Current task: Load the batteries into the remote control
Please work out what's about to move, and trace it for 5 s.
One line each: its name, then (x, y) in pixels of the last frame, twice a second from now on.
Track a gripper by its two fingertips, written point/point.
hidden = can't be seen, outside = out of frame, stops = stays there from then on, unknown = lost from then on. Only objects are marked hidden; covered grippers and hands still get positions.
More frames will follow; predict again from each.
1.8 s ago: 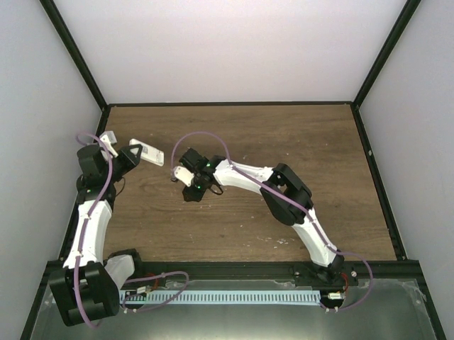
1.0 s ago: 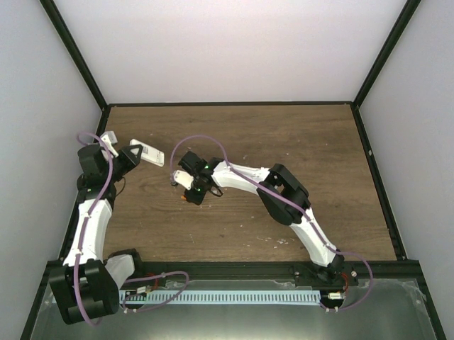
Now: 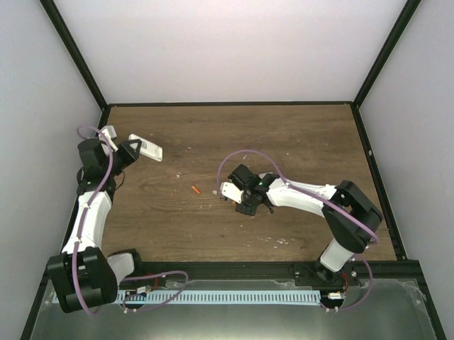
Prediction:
white remote control: (145, 147) (146, 147) (146, 146) (144, 139) (142, 130) (147, 139) (153, 150) (154, 152) stops
robot's left gripper: (138, 142)/(140, 141) (138, 142)/(140, 141) (138, 141)/(140, 140) (136, 133)/(138, 132) (134, 122)/(136, 121) (139, 133)/(141, 132) (146, 144)/(147, 143) stops
robot's right gripper: (241, 203)/(241, 202) (238, 209)/(238, 207) (236, 210)/(237, 203) (225, 186)/(231, 176) (238, 149)/(261, 145) (238, 187)/(259, 195) (228, 198)/(247, 212) (229, 201)/(244, 215) (230, 202)/(242, 214) (232, 205)/(239, 211) (235, 205)/(236, 206)

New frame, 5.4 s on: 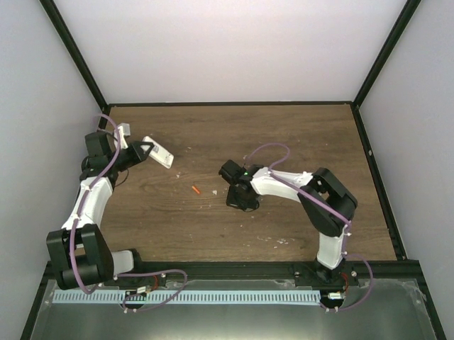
white remote control: (158, 152) (165, 156) (167, 161) (167, 161) (169, 164) (172, 164) (176, 164) (180, 155) (180, 150) stops
orange battery: hidden hidden hidden (237, 203) (238, 202) (239, 202) (226, 173) (216, 156) (212, 151) (203, 148) (198, 145)
robot's left gripper: (151, 145)/(152, 144) (159, 149)/(161, 148) (160, 153)/(162, 153) (160, 154)/(162, 154) (162, 157)/(164, 156) (164, 156)/(166, 156) (169, 162)/(169, 161) (169, 150)/(170, 149) stops
robot's right gripper: (238, 206)/(238, 206) (236, 208)/(239, 208) (233, 207)/(240, 207) (238, 203)/(243, 202) (238, 201)/(240, 201) (239, 201)/(239, 201) (225, 169)/(226, 169) (217, 154)/(217, 154) (212, 148)/(213, 148) (203, 146)/(204, 146) (199, 143)/(199, 143)

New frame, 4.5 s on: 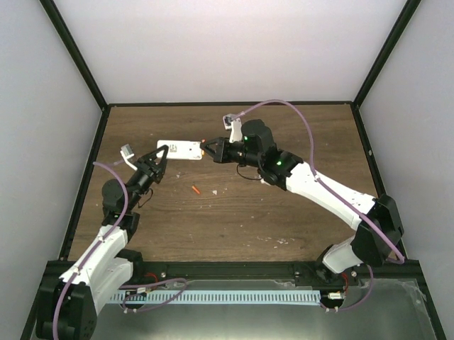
robot's right gripper: (203, 145)/(204, 145) (198, 144)/(199, 144) (199, 147)/(200, 147) (200, 148)/(201, 148) (199, 149)/(201, 149) (199, 149)/(204, 149) (196, 136)/(204, 136) (196, 145)/(205, 145) (195, 143)/(204, 144) (193, 142)/(202, 142) (196, 144)/(207, 145)

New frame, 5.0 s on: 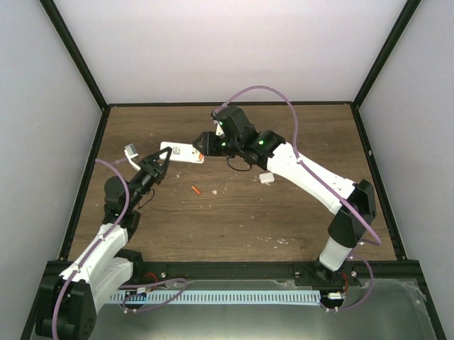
robot's right gripper: (196, 144)/(207, 144) (194, 146)/(204, 147) (192, 142)/(203, 143) (194, 143)/(205, 144) (193, 130)/(207, 132) (211, 129)/(221, 136) (204, 135)/(211, 145) (201, 135)/(208, 145) (200, 133)/(206, 142) (200, 132)/(205, 140) (199, 131)/(204, 139)

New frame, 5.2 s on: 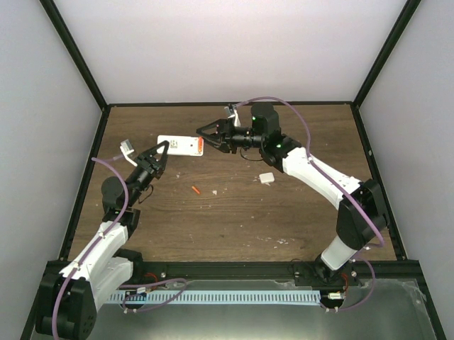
white remote control: (180, 145) (180, 145) (180, 144) (180, 145) (181, 146) (180, 146) (177, 145) (169, 144) (158, 141) stops
orange battery: (200, 144) (200, 144) (200, 144) (200, 145) (201, 147) (199, 147) (197, 146) (188, 144) (176, 141) stops
robot's left gripper: (169, 144)/(169, 143) (169, 143)/(168, 142) (169, 142)/(168, 141) (169, 143)/(169, 142) (170, 143)/(169, 143) (170, 144)/(169, 143) (169, 143)/(168, 142) (157, 141)/(157, 140) (147, 140)/(148, 138) stops
robot's right gripper: (199, 132)/(203, 139) (199, 133)/(202, 139) (198, 135)/(201, 139) (199, 138)/(201, 141) (200, 140)/(201, 142) (201, 141)/(202, 142) (204, 139)/(210, 142) (217, 163)/(227, 163) (199, 181)/(207, 179) (194, 190)/(203, 187) (195, 193)/(201, 190)

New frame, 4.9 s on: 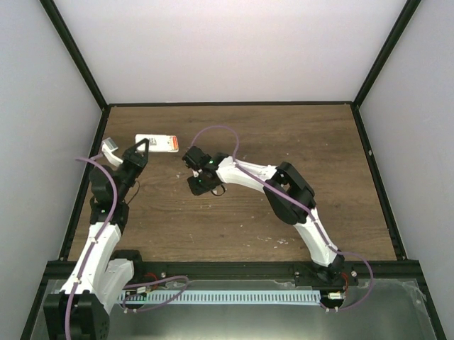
white remote control: (157, 143) (157, 143) (162, 146) (171, 150) (174, 148) (176, 149) (178, 151) (180, 153) (180, 154) (182, 153) (184, 152)
orange battery: (175, 143) (175, 143) (180, 146) (190, 149) (193, 146) (194, 148) (195, 149) hidden hidden (200, 152) (203, 151)
robot's left gripper: (147, 142)/(148, 140) (147, 142)/(148, 140) (148, 144)/(148, 142) (165, 149)/(165, 147) (163, 147)/(163, 146) (166, 148)/(166, 147) (168, 150)/(168, 149) (170, 153)/(170, 151) (170, 153)/(170, 152) (171, 152)/(171, 150) (174, 151)/(173, 149)
robot's right gripper: (194, 191)/(201, 188) (198, 193)/(199, 193) (201, 184)/(202, 184) (195, 157)/(195, 157) (200, 151)/(201, 151) (198, 155)/(199, 155) (197, 158)/(198, 158) (197, 157)/(199, 157) (194, 156)/(199, 157) (200, 142)/(209, 142) (224, 145)/(242, 146)

